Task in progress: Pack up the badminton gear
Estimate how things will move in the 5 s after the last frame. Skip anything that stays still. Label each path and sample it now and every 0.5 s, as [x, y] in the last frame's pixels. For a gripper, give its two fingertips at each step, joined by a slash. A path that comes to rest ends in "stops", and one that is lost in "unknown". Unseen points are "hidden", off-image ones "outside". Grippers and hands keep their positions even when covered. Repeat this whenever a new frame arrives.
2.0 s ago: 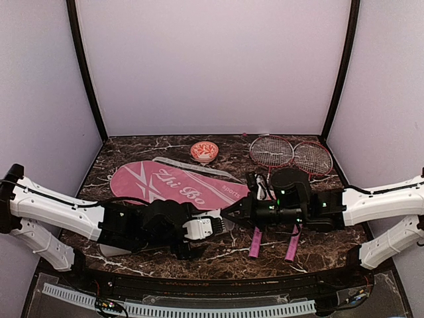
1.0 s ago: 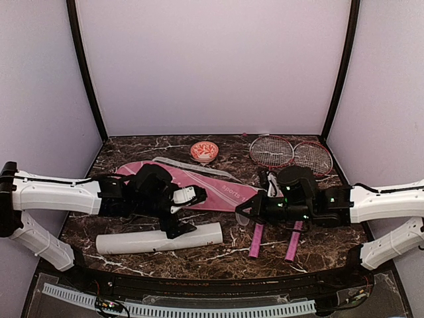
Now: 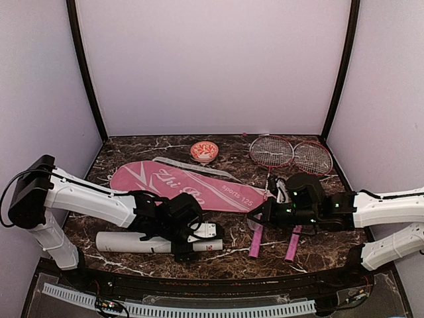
clear plastic tube lid: [254, 222] [252, 223] [251, 224] [243, 224] [233, 224] [226, 224] [221, 225] stops
robot's left gripper: [197, 228]/[198, 257] [196, 229]/[197, 254] [197, 232]/[198, 252] [198, 220]/[200, 243] [190, 219]/[193, 243] stops
robot's right gripper: [248, 215]/[249, 215] [248, 215]/[248, 215] [248, 219]/[248, 219] [243, 215]/[243, 215] [234, 220]/[234, 220] [221, 224]/[221, 224] [219, 225]/[219, 225] [219, 220]/[219, 220] [216, 221]/[216, 221] stops

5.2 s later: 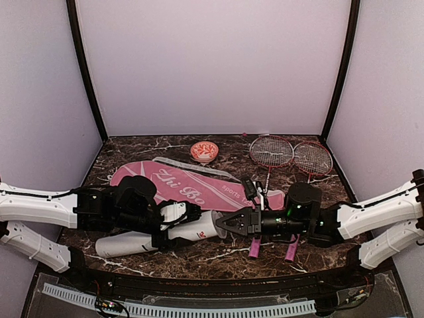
clear plastic tube lid: [219, 225] [219, 223] [218, 223] [216, 224] [215, 226] [215, 228] [220, 230] [220, 236] stops
robot's left gripper: [191, 219]/[193, 243] [191, 219]/[193, 244] [191, 219]/[193, 244] [191, 222]/[192, 247] [191, 221]/[192, 246] [193, 217]/[194, 243] [193, 217]/[195, 243] [196, 222]/[197, 251] [197, 226]/[198, 256] [197, 228]/[198, 254] [197, 231]/[197, 251]
robot's right gripper: [217, 223]/[217, 224] [215, 220]/[215, 220] [212, 221]/[212, 221] [210, 226]/[210, 226] [209, 228]/[209, 230] [211, 225]/[212, 228] [214, 225]/[216, 229] [211, 230]/[214, 235] stops

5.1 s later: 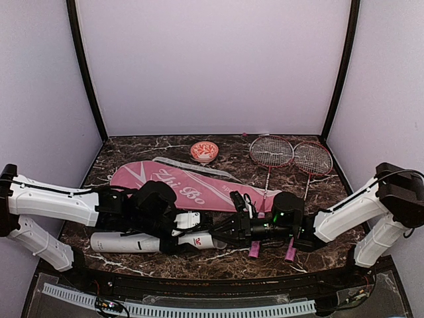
white shuttlecock tube: [153, 240] [153, 239] [155, 235] [156, 230] [163, 219] [171, 208] [183, 203] [192, 197] [201, 196] [207, 197] [221, 212]
clear plastic tube lid: [218, 237] [217, 236] [213, 226] [209, 216] [215, 192] [220, 170] [213, 163] [209, 156] [198, 145] [190, 126] [211, 128]
robot's left gripper: [197, 230]/[197, 251] [196, 228]/[196, 250] [194, 219]/[196, 243] [191, 211]/[194, 237] [195, 197]/[198, 224] [192, 177]/[196, 204] [200, 175]/[203, 201] [206, 165]/[210, 191] [204, 159]/[210, 185] [182, 161]/[189, 186] [187, 174]/[199, 195]
robot's right gripper: [210, 231]/[212, 236] [209, 231]/[210, 233] [208, 221]/[209, 222] [208, 209]/[208, 209] [209, 178]/[209, 179] [216, 171]/[217, 171] [211, 160]/[211, 160] [206, 158]/[206, 158] [197, 149]/[198, 149] [185, 122]/[186, 122] [195, 137]/[195, 137]

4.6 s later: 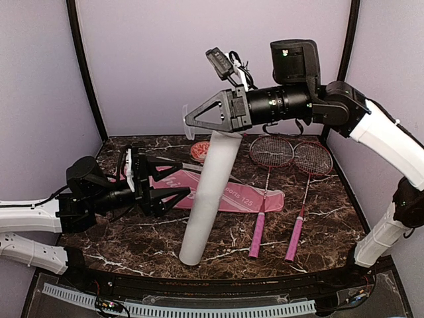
white shuttlecock tube: [209, 197] [222, 215] [223, 220] [222, 220] [219, 222] [207, 227] [186, 234] [182, 230] [180, 227] stops
clear plastic tube lid: [189, 122] [220, 129] [261, 147] [287, 166] [285, 170] [282, 180] [273, 199] [261, 207] [251, 204] [242, 207] [239, 206]
robot's left gripper: [181, 164]/[189, 189] [190, 177]/[203, 196] [218, 179]/[237, 191] [238, 186]/[258, 197] [239, 190]/[256, 201] [237, 205]/[246, 219] [224, 219]/[226, 237] [219, 206]/[220, 227] [214, 208]/[214, 231] stops
robot's right gripper: [187, 121]/[187, 121] [208, 132]/[208, 132] [265, 148]/[266, 148] [281, 166]/[281, 166] [280, 169]/[280, 169] [281, 172]/[281, 173] [272, 200]/[272, 200] [267, 206]/[267, 206] [258, 203]/[257, 203] [245, 204]/[245, 204] [241, 203]/[241, 203]

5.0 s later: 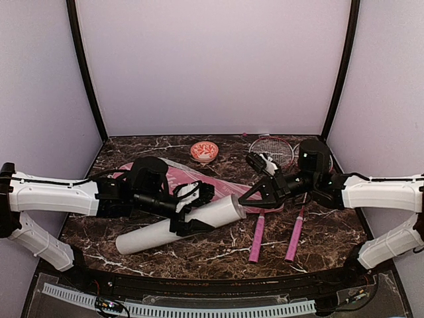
white shuttlecock tube: [180, 225] [179, 225] [178, 225] [178, 224] [180, 221] [183, 217] [188, 213] [193, 210] [194, 211] [195, 212] [197, 208]
clear plastic tube lid: [238, 206] [239, 207] [238, 206] [236, 205] [236, 197] [235, 186] [233, 173] [231, 160] [231, 161] [233, 163] [230, 158]
robot's left gripper: [213, 207]/[213, 229] [213, 207]/[213, 229] [213, 205]/[213, 228] [211, 205]/[211, 228] [211, 201]/[212, 225] [212, 193]/[215, 215] [213, 184]/[218, 205] [213, 175]/[220, 194] [212, 172]/[220, 189] [215, 179]/[221, 197] [213, 172]/[220, 190]
robot's right gripper: [241, 203]/[241, 204] [238, 205]/[237, 206] [236, 204]/[236, 204] [234, 203]/[234, 203] [231, 198]/[231, 198] [228, 184]/[228, 184] [224, 167]/[223, 167] [218, 153]/[218, 153] [211, 147]/[211, 148] [203, 150]/[203, 150] [207, 143]/[208, 144]

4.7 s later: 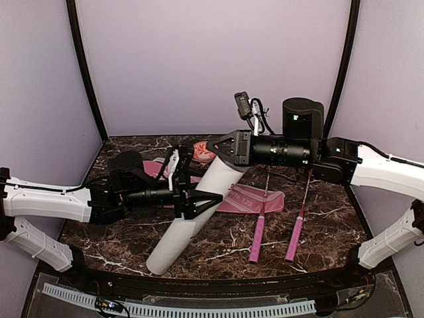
white shuttlecock tube: [195, 211] [199, 205] [205, 193] [210, 188] [207, 193] [201, 196] [198, 197] stops
clear plastic tube lid: [233, 163] [228, 153] [224, 140] [219, 136] [211, 142] [201, 147] [195, 150] [192, 150] [190, 151] stops
robot's left gripper: [214, 177]/[221, 195] [213, 169]/[221, 187] [215, 153]/[223, 174] [216, 147]/[225, 166] [207, 154]/[216, 174] [185, 138]/[195, 165] [182, 141]/[190, 167] [184, 148]/[191, 173] [181, 145]/[188, 170] [183, 152]/[191, 175] [186, 158]/[192, 182]
robot's right gripper: [207, 149]/[207, 149] [205, 138]/[206, 138] [198, 122]/[199, 122] [191, 118]/[192, 118] [184, 126]/[185, 126] [173, 130]/[175, 130] [170, 130]/[172, 129] [165, 133]/[167, 132] [161, 136]/[163, 135] [161, 141]/[163, 140] [160, 143]/[162, 142]

